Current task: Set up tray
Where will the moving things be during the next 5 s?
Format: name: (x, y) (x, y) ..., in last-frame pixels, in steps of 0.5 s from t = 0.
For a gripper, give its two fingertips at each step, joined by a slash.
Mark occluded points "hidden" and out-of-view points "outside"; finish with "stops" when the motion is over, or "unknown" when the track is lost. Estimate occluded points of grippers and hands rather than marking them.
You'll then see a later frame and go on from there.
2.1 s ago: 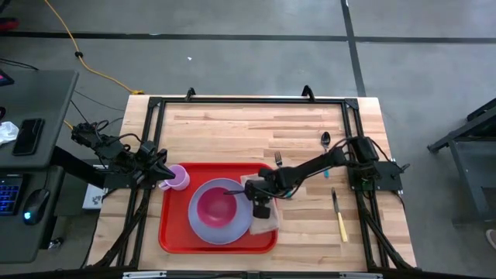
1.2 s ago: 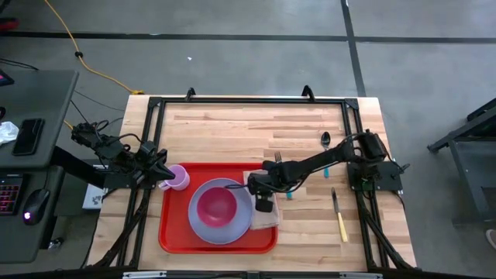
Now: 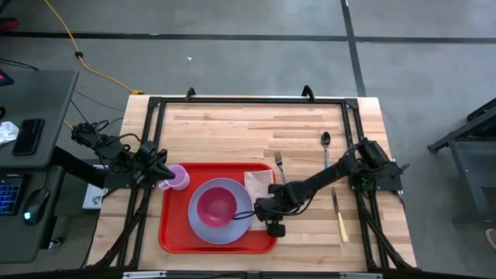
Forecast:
robot's right gripper: (268, 217)/(268, 217) (267, 220)/(267, 219) (265, 221)/(265, 221) (266, 218)/(266, 218) (267, 206)/(267, 206) (287, 182)/(287, 181) (300, 165)/(300, 165) (306, 153)/(306, 153) (302, 150)/(302, 150) (302, 146)/(303, 143) (300, 146)/(303, 142)

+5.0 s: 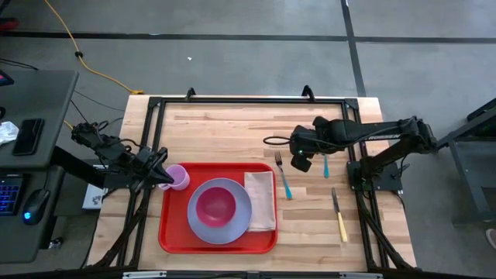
robot's right gripper: (300, 146)/(303, 142) (296, 158)/(299, 155) (284, 167)/(288, 162) (279, 173)/(285, 167) (278, 176)/(284, 170) (279, 176)/(284, 171) (278, 173)/(284, 168) (281, 173)/(286, 169) stops

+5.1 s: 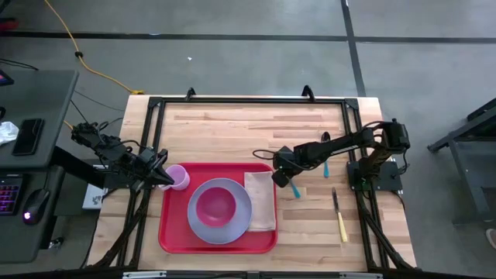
fork with teal handle: (288, 176) (288, 176) (288, 176) (288, 176) (292, 176) (294, 176) (296, 177) (298, 179) (297, 179) (292, 174) (284, 181)

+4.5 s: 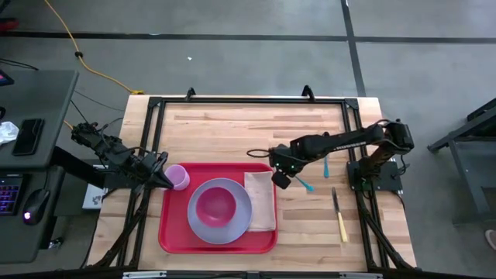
fork with teal handle: (292, 174) (284, 181) (277, 189) (271, 194) (267, 198) (263, 202) stops
robot's left gripper: (174, 186)/(173, 188) (171, 190)/(170, 192) (166, 196)/(165, 198) (166, 197)/(164, 199) (163, 199)/(161, 201) (161, 201)/(159, 203) (160, 202)/(158, 204) stops
robot's right gripper: (286, 172)/(286, 172) (283, 181)/(283, 181) (270, 184)/(270, 184) (262, 189)/(262, 189) (255, 195)/(255, 195) (257, 198)/(257, 198) (260, 196)/(260, 196) (260, 195)/(261, 195) (260, 195)/(261, 195) (258, 194)/(261, 194) (260, 187)/(263, 186)

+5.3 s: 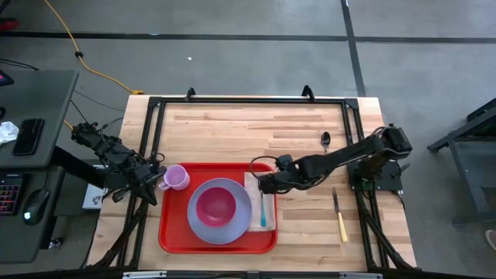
robot's left gripper: (157, 204)/(155, 206) (170, 192)/(169, 193) (175, 183)/(174, 185) stops
robot's right gripper: (274, 183)/(277, 183) (295, 180)/(297, 179) (316, 168)/(319, 167) (325, 160)/(329, 159) (325, 156)/(332, 154) (321, 155)/(328, 153) (321, 150)/(328, 148) (321, 146)/(327, 145) (320, 147)/(327, 145) (321, 151)/(328, 150) (319, 156)/(326, 155)

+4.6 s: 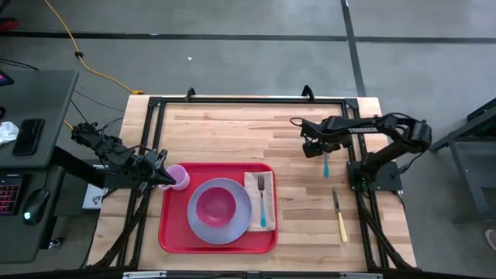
spoon with teal handle: (325, 154) (325, 154) (325, 154) (325, 154) (323, 157) (317, 160) (304, 161) (286, 172) (269, 186) (260, 197) (257, 202)
robot's right gripper: (321, 152)/(328, 150) (320, 156)/(326, 155) (320, 155)/(324, 154) (323, 155)/(323, 155) (322, 157)/(322, 157) (319, 162)/(319, 162) (302, 160)/(302, 160) (286, 169)/(286, 169) (265, 183)/(265, 183) (254, 193)/(254, 193) (252, 198)/(252, 198)

